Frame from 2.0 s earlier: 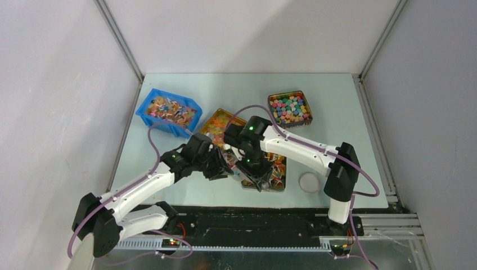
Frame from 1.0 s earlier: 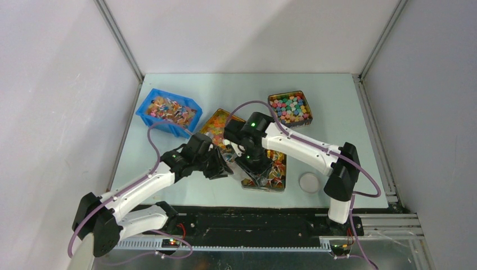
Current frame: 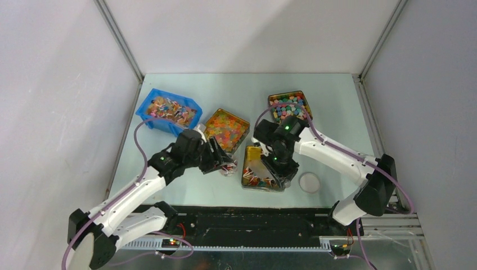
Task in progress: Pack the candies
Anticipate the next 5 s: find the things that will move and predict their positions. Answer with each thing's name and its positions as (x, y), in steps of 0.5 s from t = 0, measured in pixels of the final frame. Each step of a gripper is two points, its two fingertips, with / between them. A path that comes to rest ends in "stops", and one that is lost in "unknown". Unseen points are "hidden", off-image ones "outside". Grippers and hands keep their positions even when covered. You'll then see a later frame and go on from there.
clear plastic scoop: (269, 172) (276, 173) (274, 181) (269, 178) (264, 175) (262, 170) (261, 167) (260, 169) (262, 168) (263, 167) (254, 169)
robot's left gripper: (222, 166)/(232, 160) (232, 180)/(242, 177) (239, 179)/(246, 178) (241, 176)/(244, 176) (240, 177)/(242, 177) (239, 177)/(242, 177) (237, 176)/(245, 175) (226, 167)/(236, 163) (217, 163)/(226, 157) (216, 163)/(225, 157) (212, 167)/(221, 161)
robot's right gripper: (281, 187)/(286, 184) (288, 190)/(293, 188) (287, 194)/(292, 192) (281, 194)/(286, 192) (276, 191)/(281, 188) (271, 182)/(276, 179) (270, 182)/(274, 179) (273, 186)/(278, 183) (274, 186)/(278, 183) (281, 188)/(285, 184) (267, 187)/(271, 184)

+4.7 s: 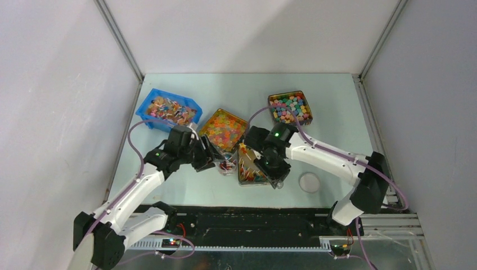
clear plastic scoop: (261, 167) (248, 172) (239, 175) (238, 173) (237, 171) (236, 171) (235, 171) (234, 171) (236, 168) (252, 154) (296, 143)
robot's left gripper: (215, 164)/(224, 158) (208, 169)/(217, 163) (204, 172)/(214, 167) (202, 173)/(214, 167) (202, 173)/(214, 166) (202, 173)/(214, 167) (202, 173)/(214, 167) (203, 171)/(215, 165) (206, 164)/(218, 157) (204, 159)/(219, 152) (202, 156)/(218, 149)
robot's right gripper: (275, 186)/(279, 182) (262, 191)/(266, 187) (260, 195)/(264, 191) (258, 193)/(262, 190) (257, 191)/(261, 188) (253, 190)/(257, 188) (249, 189)/(254, 188) (246, 188)/(250, 188) (246, 188)/(251, 189) (260, 176)/(264, 175) (297, 163)/(302, 163)

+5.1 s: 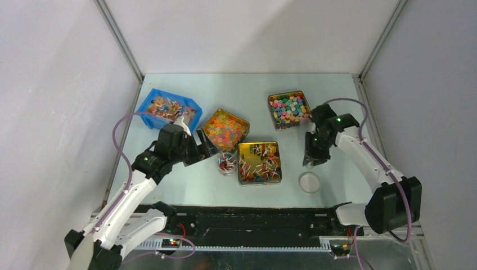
round silver lid: (309, 182) (309, 182) (309, 182) (309, 182) (310, 182) (309, 184) (303, 172) (285, 156) (262, 153) (253, 154) (252, 156)
clear plastic scoop: (307, 143) (315, 149) (322, 154) stops
robot's left gripper: (203, 156)/(218, 150) (202, 158)/(218, 151) (202, 159)/(217, 153) (201, 161)/(217, 155) (202, 162)/(218, 155) (202, 160)/(217, 153) (197, 151)/(214, 147) (191, 137)/(210, 141) (215, 137)/(226, 156) (244, 142)/(249, 167) (249, 140)/(254, 166)
robot's right gripper: (305, 164)/(310, 165) (319, 162)/(324, 164) (310, 159)/(327, 166) (297, 168)/(314, 171) (295, 183)/(304, 185) (296, 186)/(299, 186) (297, 178)/(297, 178) (278, 156)/(278, 156) (259, 152)/(259, 152) (252, 156)/(252, 156) (251, 157)/(251, 157)

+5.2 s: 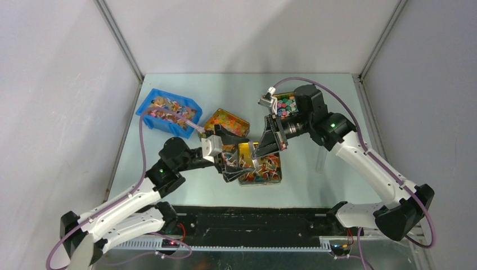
gold tin of lollipops: (259, 163) (259, 163) (259, 163) (259, 163) (259, 163) (259, 163) (259, 163) (260, 163) (268, 161) stops
round silver lid: (253, 156) (250, 156) (248, 155) (247, 154) (246, 154) (240, 155) (232, 158) (228, 158) stops
robot's left gripper: (250, 140)/(255, 167) (246, 142)/(251, 169) (246, 142)/(252, 169) (247, 142)/(254, 167) (246, 143)/(253, 166) (237, 147)/(246, 166) (223, 152)/(235, 167) (214, 151)/(228, 162) (218, 152)/(230, 164) (217, 156)/(229, 168) (220, 157)/(230, 170)
robot's right gripper: (251, 157)/(251, 157) (251, 157)/(251, 157) (249, 156)/(249, 156) (249, 155)/(249, 155) (248, 156)/(249, 156) (249, 159)/(256, 156) (262, 164)/(275, 162) (280, 169)/(292, 167) (291, 165)/(292, 165) (288, 163)/(300, 161) (285, 164)/(302, 160)

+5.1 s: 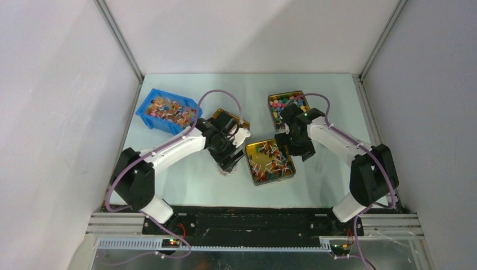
robot's left gripper: (220, 157)/(230, 170) (218, 157)/(228, 170) (218, 157)/(229, 170) (220, 156)/(230, 170) (220, 156)/(230, 170) (218, 159)/(229, 175) (214, 162)/(225, 178) (202, 163)/(216, 179) (196, 155)/(215, 156) (209, 163)/(223, 159) (211, 165)/(223, 160)
robot's right gripper: (284, 164)/(302, 160) (283, 164)/(302, 160) (283, 165)/(301, 161) (282, 166)/(300, 161) (282, 166)/(300, 162) (282, 166)/(300, 162) (282, 167)/(300, 162) (281, 164)/(300, 159) (250, 152)/(266, 147) (233, 159)/(243, 157) (235, 161)/(243, 160)

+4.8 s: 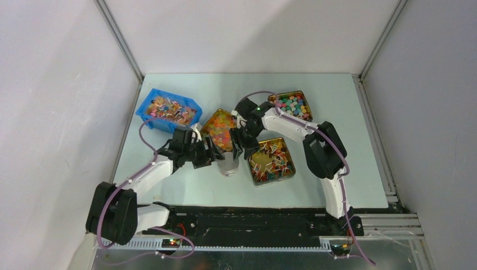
gold tin of lollipops: (270, 161) (270, 161) (271, 161) (279, 160) (286, 159) stops
clear plastic jar: (229, 165) (229, 165) (231, 167) (234, 173) (236, 176) (236, 176) (236, 176) (236, 175) (237, 174) (241, 173) (243, 174)
round silver lid: (228, 162) (228, 162) (231, 165) (234, 171) (236, 174) (236, 174) (236, 174) (236, 173) (237, 172) (241, 171) (243, 172)
robot's left gripper: (211, 163)/(223, 158) (215, 164)/(223, 161) (222, 165)/(229, 163) (222, 170)/(236, 167) (212, 158)/(225, 166) (218, 170)/(231, 180) (222, 176)/(236, 188) (225, 173)/(239, 186) (232, 170)/(243, 184) (235, 168)/(246, 182) (239, 168)/(249, 183)
robot's right gripper: (235, 160)/(244, 158) (234, 161)/(239, 161) (237, 165)/(241, 164) (241, 172)/(249, 171) (241, 175)/(256, 174) (243, 169)/(258, 169) (244, 168)/(259, 167) (245, 162)/(261, 162) (249, 153)/(264, 155) (256, 152)/(271, 154) (260, 153)/(276, 154)

